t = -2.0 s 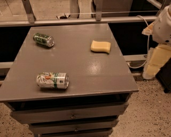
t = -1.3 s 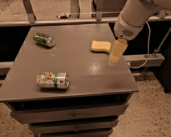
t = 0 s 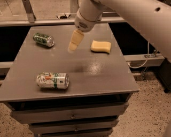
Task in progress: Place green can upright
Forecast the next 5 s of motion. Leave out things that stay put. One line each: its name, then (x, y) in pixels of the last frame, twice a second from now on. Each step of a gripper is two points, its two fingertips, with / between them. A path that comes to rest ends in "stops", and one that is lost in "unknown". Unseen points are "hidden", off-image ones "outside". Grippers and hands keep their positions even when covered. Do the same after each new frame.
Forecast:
green can: (44, 40) (44, 40) (44, 40) (44, 40) (44, 40) (44, 40) (44, 40) (44, 40) (45, 39) (48, 33) (56, 18)
robot gripper: (71, 52)/(78, 21) (55, 46)/(65, 18) (45, 41)/(57, 16) (39, 41)/(51, 17) (33, 44)/(46, 22) (32, 47)/(47, 27) (32, 51)/(47, 33) (35, 49)/(46, 35) (38, 45)/(45, 35) (41, 39)/(48, 29) (47, 22)/(54, 12)

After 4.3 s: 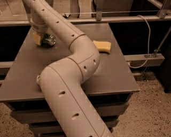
green can: (45, 39) (53, 23) (60, 22) (66, 29) (72, 36) (76, 41) (78, 45) (80, 48) (80, 49) (80, 49) (82, 50)
robot gripper: (39, 45)/(45, 35) (45, 28)/(52, 17) (51, 26)/(58, 15) (56, 31)/(64, 21) (61, 36)/(69, 26) (66, 41)/(75, 31) (69, 46)/(77, 35) (70, 48)/(79, 39) (69, 51)/(80, 39) (72, 58)/(84, 40) (79, 63)/(93, 43)

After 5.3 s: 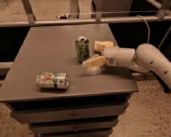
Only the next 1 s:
yellow sponge: (104, 47) (109, 47) (112, 47)
robot gripper: (83, 65)/(98, 45) (88, 64)/(102, 44) (92, 63)/(106, 43)

